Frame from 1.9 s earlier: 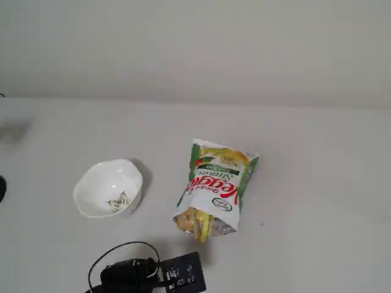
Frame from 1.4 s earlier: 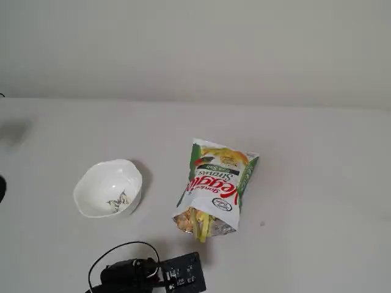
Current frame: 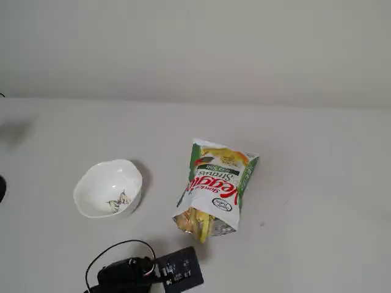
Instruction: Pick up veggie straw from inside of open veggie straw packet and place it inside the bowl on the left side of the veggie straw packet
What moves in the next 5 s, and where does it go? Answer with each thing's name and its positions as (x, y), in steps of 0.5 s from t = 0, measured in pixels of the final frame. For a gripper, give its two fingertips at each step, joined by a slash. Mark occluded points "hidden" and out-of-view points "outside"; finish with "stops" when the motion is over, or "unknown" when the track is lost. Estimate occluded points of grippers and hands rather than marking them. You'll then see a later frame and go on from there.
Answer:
yellow veggie straw: (205, 228) (205, 228) (205, 228) (206, 223) (206, 224) (207, 223) (208, 223) (209, 223) stops
black robot gripper: (146, 270)/(145, 263) (167, 264)/(161, 259) (195, 240)/(188, 234) (211, 231)/(199, 222) (211, 233)/(199, 223) (212, 232)/(200, 222) (214, 231)/(202, 222) (214, 230)/(203, 223) (213, 230)/(204, 224) stops

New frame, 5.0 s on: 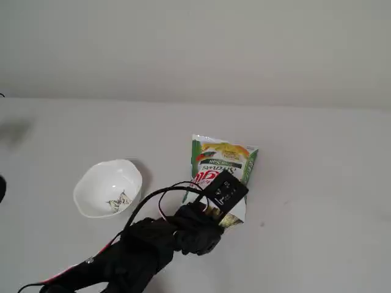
yellow veggie straw: (211, 222) (208, 223) (205, 224) hidden hidden (122, 200) (120, 200) (117, 199) stops
black robot gripper: (210, 230)/(205, 225) (205, 234)/(199, 230) (185, 235)/(180, 231) (144, 230)/(138, 226) (111, 205)/(106, 201) (113, 197)/(104, 190) (113, 202)/(105, 192) (107, 211)/(102, 199) (116, 227)/(113, 216) (140, 250)/(138, 242) (150, 270)/(150, 263)

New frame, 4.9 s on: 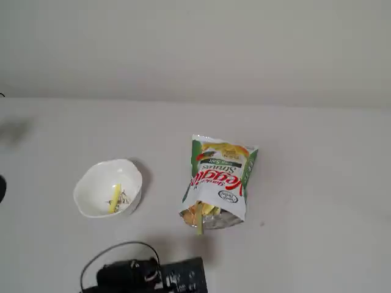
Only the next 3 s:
black robot gripper: (150, 269)/(149, 261) (153, 277)/(153, 269) stops

